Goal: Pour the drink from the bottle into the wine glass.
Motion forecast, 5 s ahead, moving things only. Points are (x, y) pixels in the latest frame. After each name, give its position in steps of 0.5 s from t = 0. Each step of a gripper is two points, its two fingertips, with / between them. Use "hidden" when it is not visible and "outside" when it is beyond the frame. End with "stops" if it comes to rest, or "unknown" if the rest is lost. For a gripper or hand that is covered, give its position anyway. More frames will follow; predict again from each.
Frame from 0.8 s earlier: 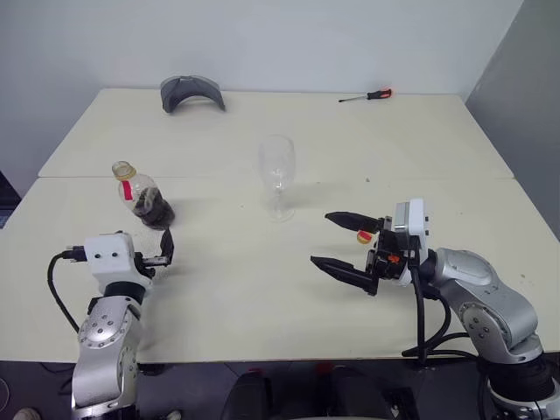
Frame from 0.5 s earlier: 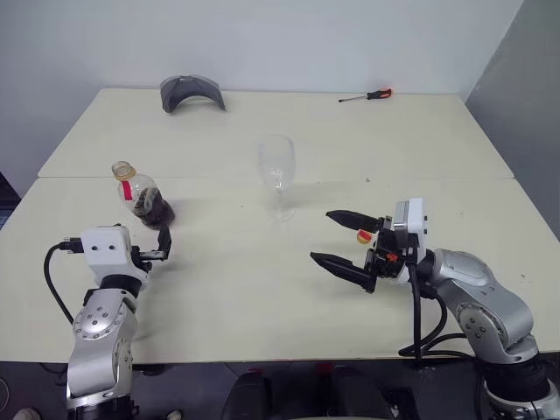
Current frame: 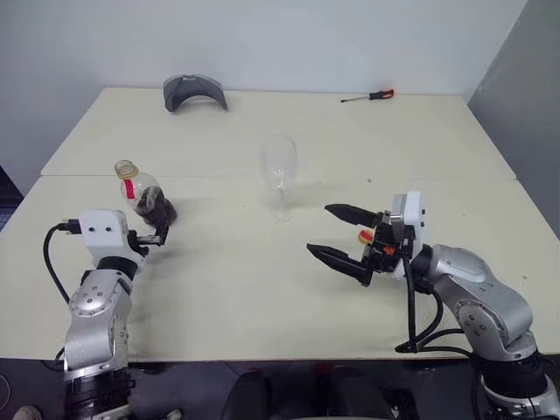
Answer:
plastic bottle of dark drink: (146, 197) (146, 197) (149, 195) (153, 193) (166, 179) (199, 144) (227, 112) (225, 110) (221, 103) (218, 100) (216, 98)
left gripper: (117, 215)/(165, 217) (123, 198)/(165, 201) (127, 191)/(165, 194) (131, 185)/(165, 186) (144, 168)/(176, 172) (176, 131)/(209, 147) (204, 97)/(235, 123) (207, 89)/(228, 119) (209, 82)/(222, 114) (211, 79)/(215, 111) (211, 77)/(212, 110)
right gripper: (325, 207)/(306, 245) (322, 202)/(304, 240) (322, 200)/(304, 237) (323, 197)/(304, 234) (323, 184)/(302, 220) (317, 152)/(294, 184) (312, 117)/(286, 149) (305, 119)/(280, 150) (303, 116)/(278, 147) stops

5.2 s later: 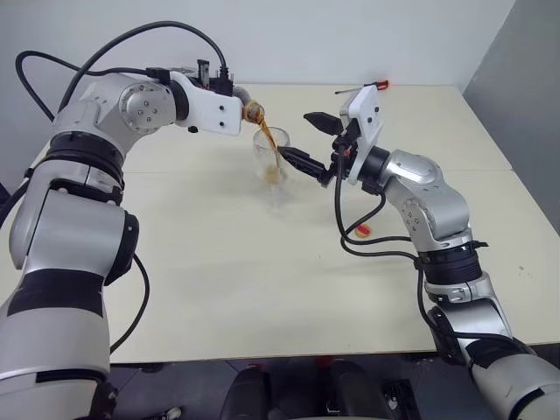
plastic bottle of dark drink: (216, 98) (213, 92) (213, 92) (213, 93) (214, 87) (215, 84) (218, 88) (216, 90) (175, 129) (136, 168) (147, 185)
left gripper: (212, 77)/(212, 109) (209, 71)/(207, 103) (209, 71)/(207, 103) (209, 72)/(206, 104) (212, 66)/(207, 99) (213, 63)/(207, 95) (211, 68)/(212, 100) (197, 76)/(221, 102) (156, 124)/(192, 130) (114, 164)/(150, 161) (127, 179)/(163, 176)
right gripper: (304, 115)/(277, 147) (303, 115)/(277, 148) (302, 116)/(277, 148) (302, 117)/(277, 150) (302, 116)/(278, 150) (303, 115)/(279, 150) (304, 117)/(279, 151) (305, 124)/(281, 157) (307, 159)/(287, 196) (306, 201)/(292, 243) (308, 204)/(291, 239)

